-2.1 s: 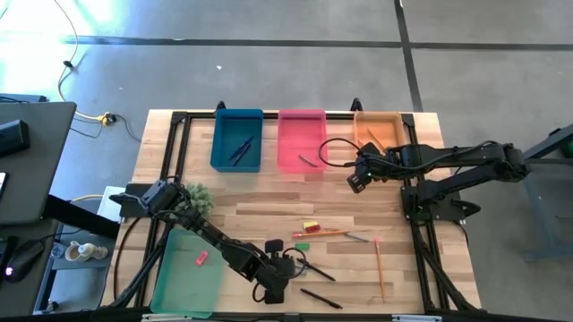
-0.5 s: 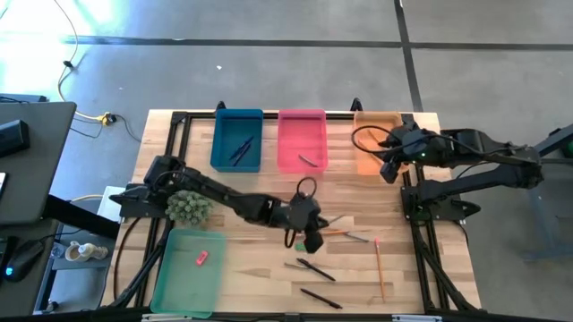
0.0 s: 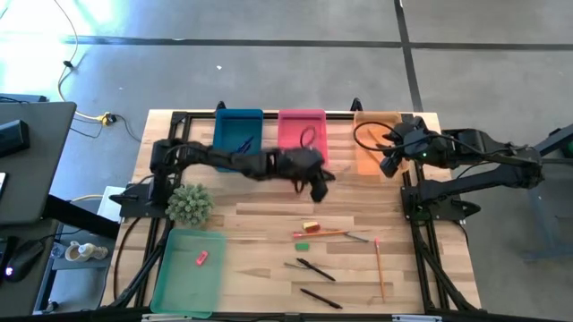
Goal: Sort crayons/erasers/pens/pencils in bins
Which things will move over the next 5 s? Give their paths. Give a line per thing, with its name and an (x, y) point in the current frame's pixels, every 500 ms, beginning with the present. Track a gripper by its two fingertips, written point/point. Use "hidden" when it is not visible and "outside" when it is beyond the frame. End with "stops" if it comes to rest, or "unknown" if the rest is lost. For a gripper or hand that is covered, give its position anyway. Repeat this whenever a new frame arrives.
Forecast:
gray crayon: (339, 176) (319, 137) (304, 143) (299, 144) (298, 152) stops
robot's left gripper: (333, 177)/(333, 177) (313, 142)/(313, 142) (294, 146)/(294, 146) (292, 144)/(293, 145) (291, 140)/(293, 146) (283, 140)/(286, 145) (273, 171)/(275, 175) (271, 199)/(272, 203) (269, 208)/(271, 213) stops
robot's right gripper: (376, 145)/(382, 137) (380, 134)/(388, 129) (374, 131)/(383, 127) (358, 152)/(366, 148) (355, 154)/(362, 150) (354, 170)/(359, 165) (361, 206)/(367, 200) (373, 225)/(380, 222) (374, 236)/(382, 234) (374, 244)/(382, 242) (377, 245)/(382, 243)

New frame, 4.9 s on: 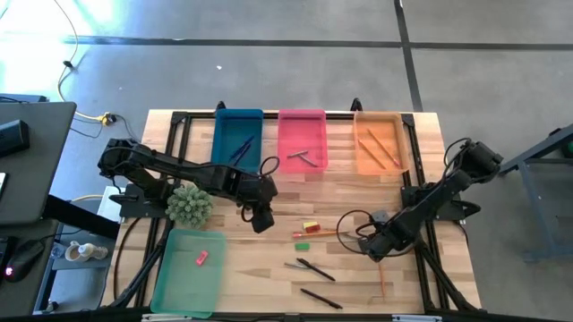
orange pencil: (381, 269) (390, 267) (376, 247) (366, 203) (371, 169) (380, 140) (386, 134) (384, 142) (383, 148) stops
robot's left gripper: (269, 206)/(271, 211) (269, 206)/(271, 211) (269, 206)/(271, 211) (273, 205)/(275, 210) (275, 205)/(277, 210) (275, 205)/(277, 210) (275, 203)/(277, 207) (275, 202)/(277, 207) (275, 200)/(277, 206) (275, 194)/(279, 204) (290, 190)/(293, 202)
robot's right gripper: (376, 245)/(383, 243) (380, 243)/(380, 243) (369, 228)/(370, 228) (364, 184)/(364, 184) (377, 143)/(378, 142) (388, 118)/(388, 118) (383, 115)/(383, 115) (380, 120)/(380, 120) (375, 129)/(375, 129) (371, 134)/(377, 131) (366, 139)/(372, 136)

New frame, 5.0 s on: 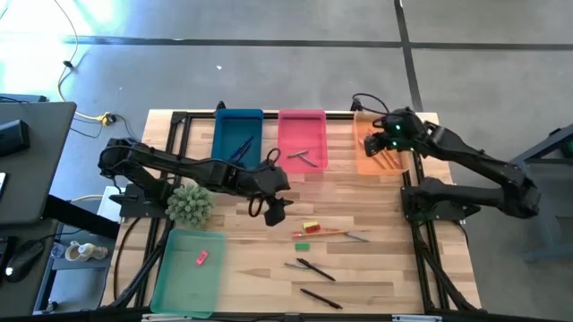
robot's left gripper: (290, 190)/(293, 202) (297, 181)/(300, 194) (297, 216)/(299, 229) (297, 236)/(298, 249) (299, 243)/(300, 255) (298, 243)/(298, 255) (298, 241)/(299, 253) (301, 241)/(301, 248) (299, 246)/(299, 249) (289, 238)/(289, 241) (266, 231)/(267, 234)
robot's right gripper: (366, 139)/(372, 136) (358, 151)/(363, 148) (358, 153)/(363, 150) (359, 153)/(364, 150) (362, 154)/(367, 151) (362, 154)/(367, 152) (362, 154)/(368, 152) (362, 154)/(367, 152) (361, 154)/(367, 151) (357, 157)/(361, 154) (351, 165)/(355, 161)

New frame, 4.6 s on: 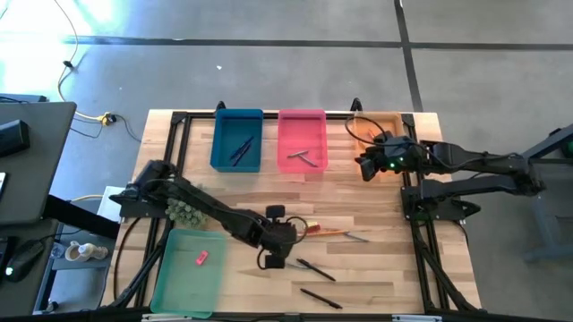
robot's left gripper: (287, 237)/(287, 240) (258, 231)/(259, 234) (218, 238)/(220, 241) (198, 255)/(200, 258) (196, 265)/(198, 267) (193, 269)/(196, 272) (189, 270)/(197, 278) (205, 256)/(212, 264) (218, 243)/(224, 252) (223, 236)/(229, 246) (223, 236)/(229, 245)
robot's right gripper: (355, 159)/(359, 156) (350, 166)/(354, 162) (344, 166)/(348, 162) (340, 173)/(342, 167) (334, 190)/(336, 183) (335, 221)/(335, 213) (333, 233)/(333, 226) (332, 238)/(332, 230) (333, 236)/(333, 230) (332, 231)/(332, 229) (333, 231)/(333, 231)

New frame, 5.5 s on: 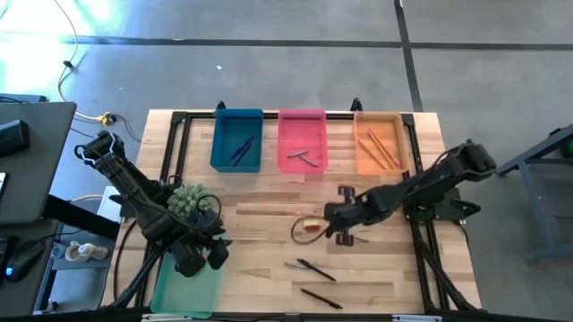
orange pencil: (323, 216) (355, 171) (372, 134) (384, 133) (381, 143) (376, 148) stops
robot's left gripper: (225, 232)/(231, 242) (246, 223)/(251, 234) (270, 210)/(273, 222) (271, 208)/(274, 220) (279, 223)/(280, 236) (293, 239)/(292, 251) (292, 256)/(291, 269) (290, 261)/(289, 272) (291, 261)/(290, 268) (288, 264)/(288, 266) (285, 268)/(285, 268)
robot's right gripper: (331, 219)/(331, 219) (346, 172)/(346, 172) (379, 145)/(379, 145) (394, 142)/(394, 142) (389, 148)/(389, 148) (383, 151)/(384, 150) (380, 152)/(384, 148) stops

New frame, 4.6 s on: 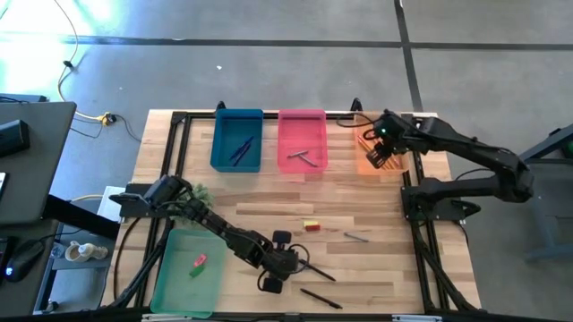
gray crayon: (295, 267) (292, 265) (288, 260) (291, 237) (300, 194) (302, 159) (299, 147) (298, 147) (299, 154) (304, 161) (306, 164)
robot's left gripper: (287, 266)/(287, 266) (283, 267)/(283, 268) (277, 261)/(277, 261) (285, 238)/(285, 238) (297, 197)/(297, 197) (297, 159)/(297, 159) (292, 151)/(292, 151) (291, 149)/(291, 150) (288, 145)/(292, 151) (271, 139)/(274, 145) (252, 153)/(255, 160)
robot's right gripper: (377, 148)/(383, 143) (376, 151)/(381, 146) (377, 151)/(382, 146) (377, 152)/(383, 147) (376, 155)/(381, 150) (365, 161)/(370, 156) (343, 169)/(345, 163) (329, 198)/(330, 191) (323, 221)/(323, 213) (320, 230)/(319, 223) (317, 231)/(315, 224)

